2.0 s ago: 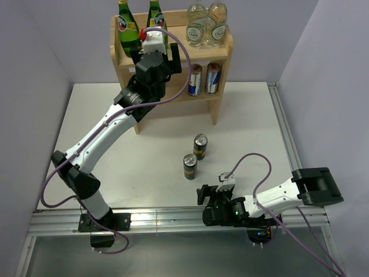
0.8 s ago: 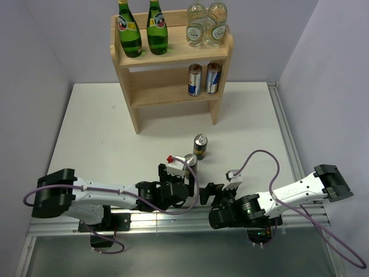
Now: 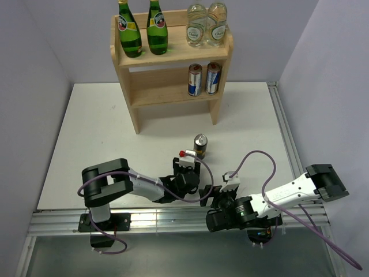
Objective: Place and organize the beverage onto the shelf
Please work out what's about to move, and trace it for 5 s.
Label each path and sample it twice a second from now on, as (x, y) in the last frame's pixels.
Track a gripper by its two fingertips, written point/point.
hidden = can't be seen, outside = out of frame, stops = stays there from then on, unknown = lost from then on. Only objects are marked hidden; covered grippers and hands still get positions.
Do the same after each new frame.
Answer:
robot's left gripper: (185, 163)/(197, 166) (174, 153)/(187, 155) (146, 106)/(160, 105) (139, 98)/(152, 95) (135, 92)/(148, 89) (134, 88)/(146, 85) (131, 89)/(150, 85) (136, 94)/(156, 90) (151, 129)/(171, 130) (174, 157)/(189, 164) (192, 148)/(207, 156)
robot's right gripper: (200, 190)/(219, 188) (198, 190)/(217, 188) (197, 190)/(215, 188) (197, 191)/(216, 189) (197, 192)/(215, 190) (197, 193)/(216, 191) (197, 194)/(215, 192) (197, 196)/(216, 193) stops

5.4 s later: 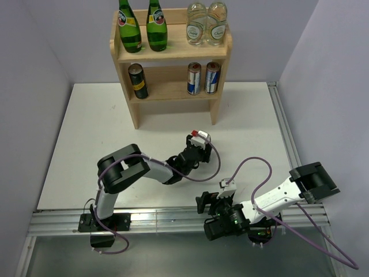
robot's left gripper: (200, 141)/(212, 147) (185, 135)/(197, 138) (155, 100)/(169, 101) (151, 87)/(165, 87) (153, 80)/(167, 79) (149, 78)/(170, 77) (149, 76)/(171, 75) (153, 84)/(174, 84) (150, 122)/(172, 121) (139, 158)/(163, 157) (117, 136)/(141, 134)
robot's right gripper: (197, 197)/(215, 195) (197, 198)/(215, 195) (196, 198)/(214, 196) (196, 199)/(214, 196) (196, 198)/(214, 196) (196, 198)/(215, 196) (196, 198)/(215, 195) (196, 199)/(215, 196) (196, 200)/(215, 197) (187, 175)/(208, 171) (222, 143)/(243, 137)

